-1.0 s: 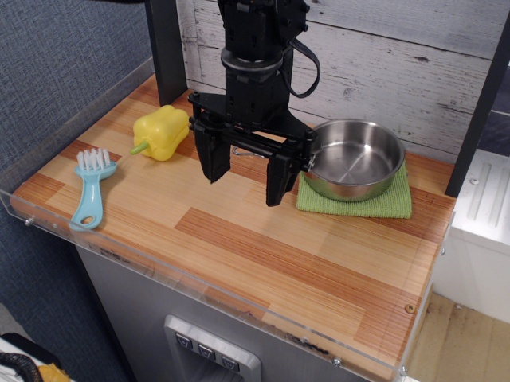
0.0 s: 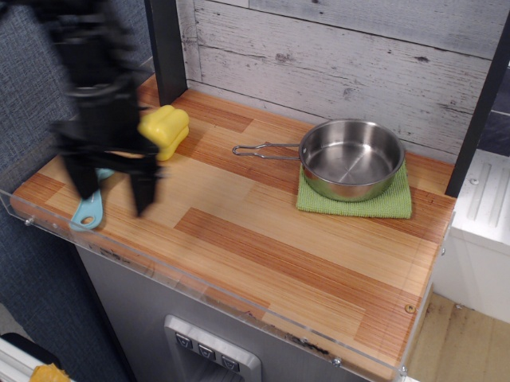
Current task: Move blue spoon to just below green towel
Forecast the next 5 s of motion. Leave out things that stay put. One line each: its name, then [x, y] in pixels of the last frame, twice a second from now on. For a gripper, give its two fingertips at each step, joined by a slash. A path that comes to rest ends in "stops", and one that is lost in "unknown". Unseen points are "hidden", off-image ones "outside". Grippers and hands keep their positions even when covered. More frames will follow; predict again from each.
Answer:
light blue brush with white bristles: [92, 189] [92, 189] [92, 189] [93, 184] [98, 176] [98, 176] [97, 175] [106, 168] [120, 157] [223, 166] [339, 227]
steel pan with wire handle: [347, 159] [347, 159] [347, 159] [347, 159] [347, 159] [347, 159] [347, 159] [347, 159] [347, 159] [350, 158] [364, 154]
black robot gripper: [84, 197]/[141, 215] [35, 181]/[89, 196] [27, 181]/[79, 193] [37, 199]/[86, 209] [45, 194]/[95, 201] [52, 179]/[102, 186] [76, 179]/[119, 185] [89, 174]/[122, 179] [107, 166]/[130, 171] [211, 176]/[231, 181] [328, 238]/[340, 243]

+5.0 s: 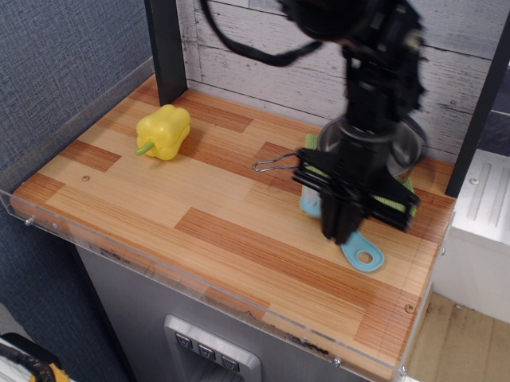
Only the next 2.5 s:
black robot gripper: [328, 238]/[340, 243] [334, 255]/[345, 260] [331, 258]/[342, 263] [330, 240]/[341, 245] [317, 228]/[330, 232] [289, 232]/[303, 234]

